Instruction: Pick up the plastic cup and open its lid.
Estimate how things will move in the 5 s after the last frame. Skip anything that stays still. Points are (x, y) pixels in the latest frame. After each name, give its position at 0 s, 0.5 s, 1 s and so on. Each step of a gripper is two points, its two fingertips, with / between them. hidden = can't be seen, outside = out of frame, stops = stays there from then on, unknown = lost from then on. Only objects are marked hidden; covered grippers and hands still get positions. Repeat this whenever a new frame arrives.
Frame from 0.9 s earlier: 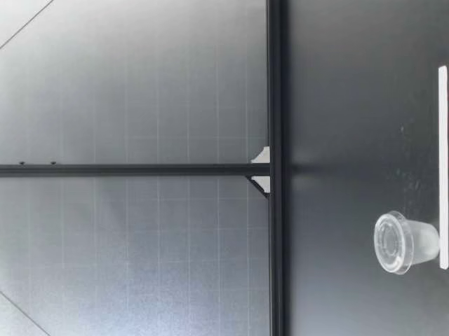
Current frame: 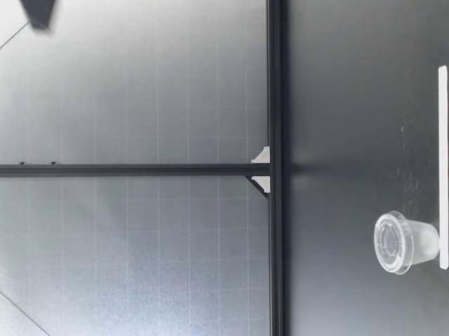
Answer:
clear plastic cup with lid: (405, 242) (405, 242) (405, 242) (405, 242) (405, 242) (405, 242) (407, 244) (408, 244) (405, 240) (403, 236) (299, 214)
robot's left gripper: outside outside (331, 311)/outside (361, 273)/(403, 292) (374, 257)/(418, 274) (375, 255)/(418, 271) (379, 255)/(423, 272) (383, 247)/(427, 262) (391, 247)/(422, 259) (388, 245)/(417, 257) (240, 209)/(249, 216)
robot's right gripper: (26, 23)/(26, 23) (124, 112)/(124, 112) (181, 163)/(181, 163) (246, 203)/(246, 203) (290, 222)/(290, 222) (336, 225)/(336, 225) (367, 209)/(367, 209) (381, 226)/(381, 226) (382, 227)/(382, 227) (322, 198)/(322, 198) (104, 111)/(104, 111)

